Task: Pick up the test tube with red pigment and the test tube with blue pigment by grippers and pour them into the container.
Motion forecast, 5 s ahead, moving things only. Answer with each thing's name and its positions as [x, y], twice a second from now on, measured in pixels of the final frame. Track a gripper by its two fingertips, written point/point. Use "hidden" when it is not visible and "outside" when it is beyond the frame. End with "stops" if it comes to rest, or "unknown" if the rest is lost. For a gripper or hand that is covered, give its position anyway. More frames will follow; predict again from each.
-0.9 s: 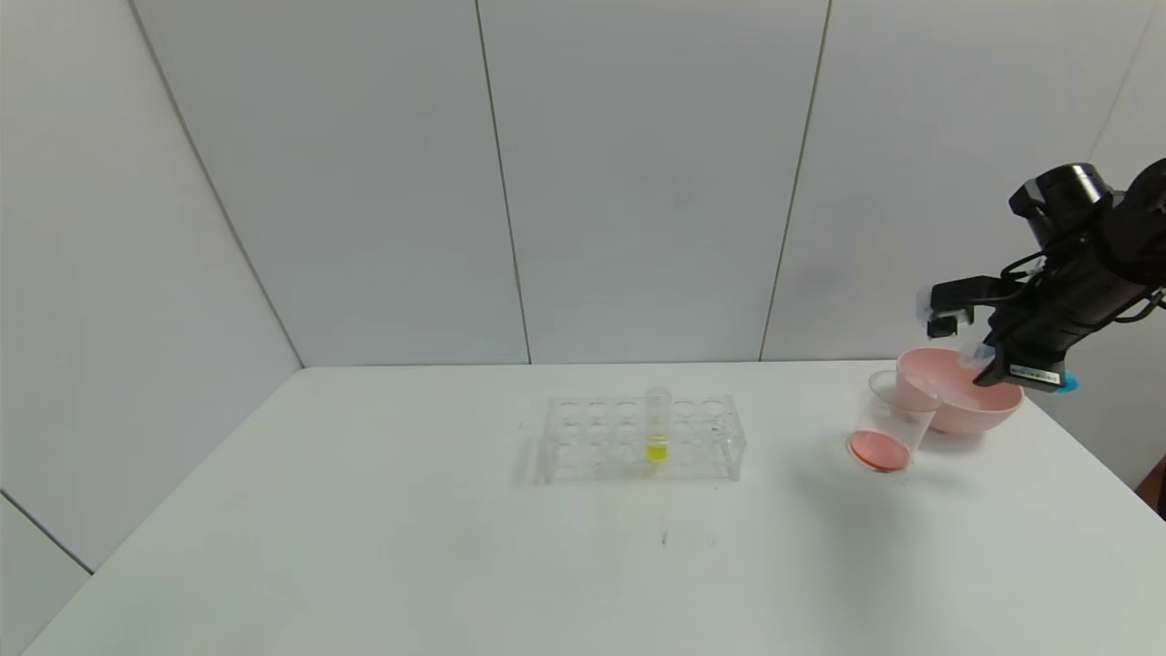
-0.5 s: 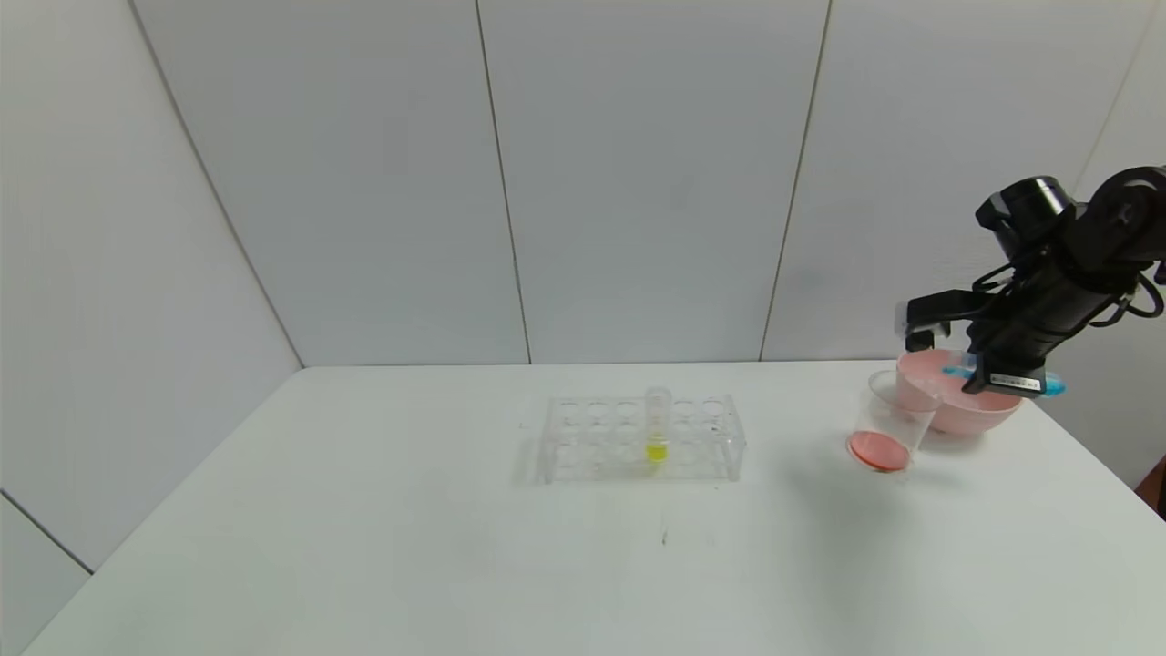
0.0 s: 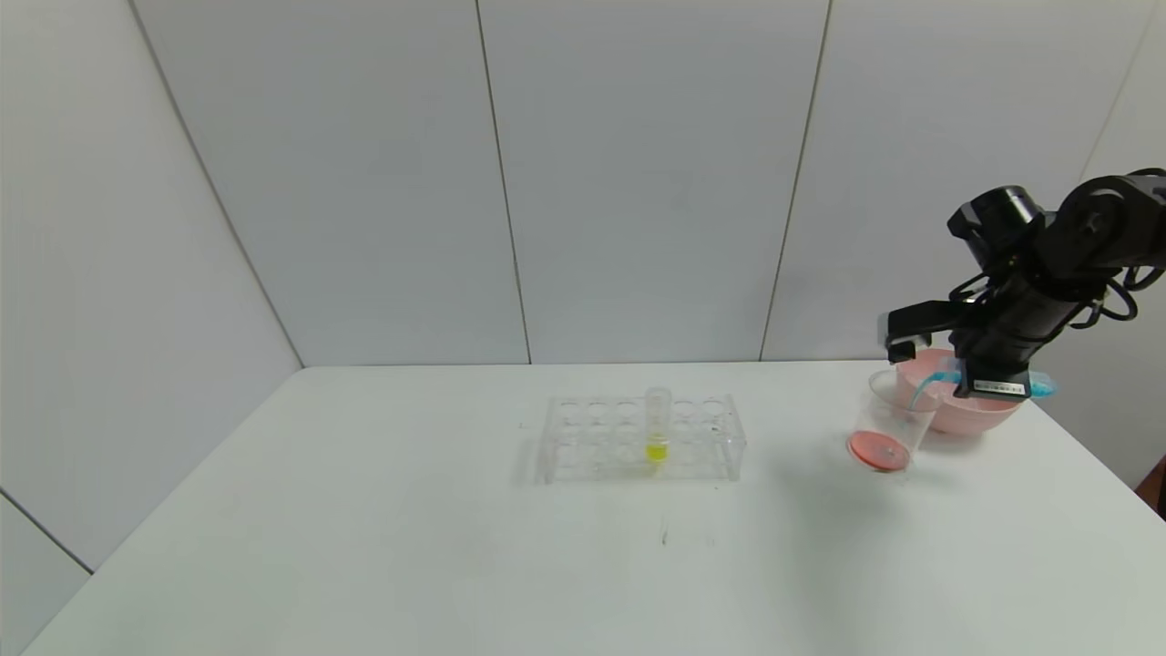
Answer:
clear test tube with blue pigment: [997, 381] [1000, 379] [1006, 366] [1005, 346] [999, 347] [974, 339] [944, 315] [932, 288] [945, 303] [975, 315] [1007, 321]
robot's right gripper: [961, 391]/[959, 370] [964, 391]/[961, 370] [972, 380]/[966, 358] [974, 364]/[966, 342] [968, 365]/[960, 343] [931, 350]/[935, 331] [900, 287]/[915, 279] [917, 248]/[937, 244] [937, 276]/[958, 276] [961, 283]/[982, 283] [1005, 294]/[1026, 295]

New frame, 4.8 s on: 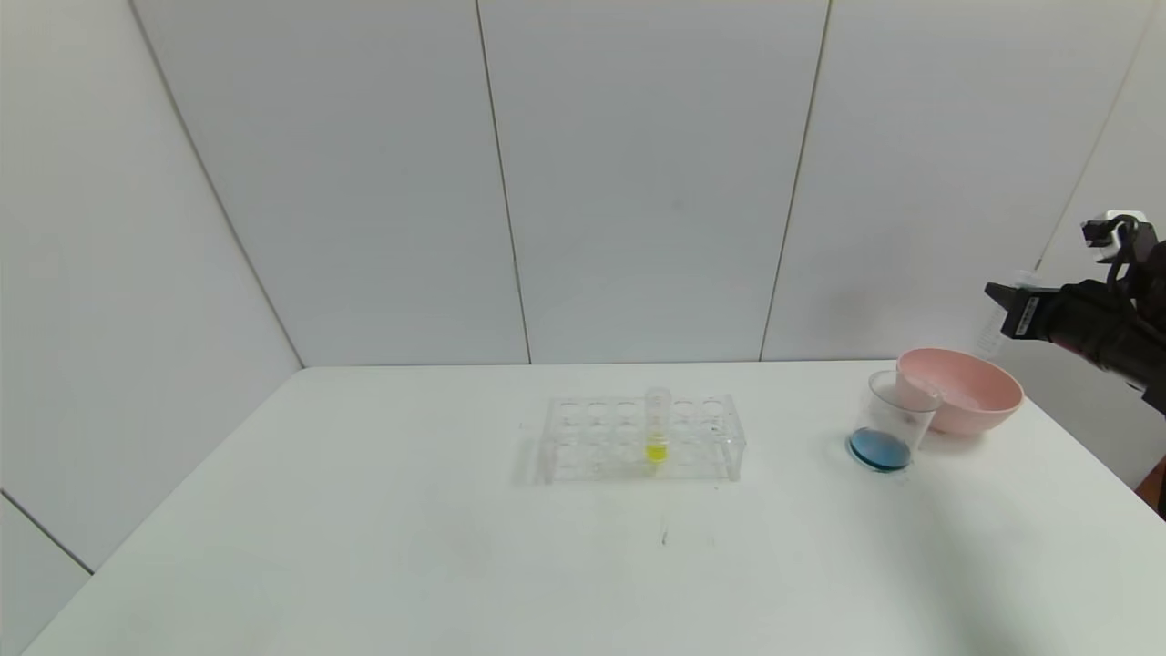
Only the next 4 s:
clear test tube with blue pigment: [1006, 315] [1009, 331] [998, 348] [985, 366] [973, 384] stops
robot's right gripper: [993, 288]/[1015, 288] [1000, 306]/[1021, 306] [973, 300]/[1023, 302] [870, 280]/[931, 277] [856, 251]/[929, 245] [1034, 198]/[1138, 196] outside stops

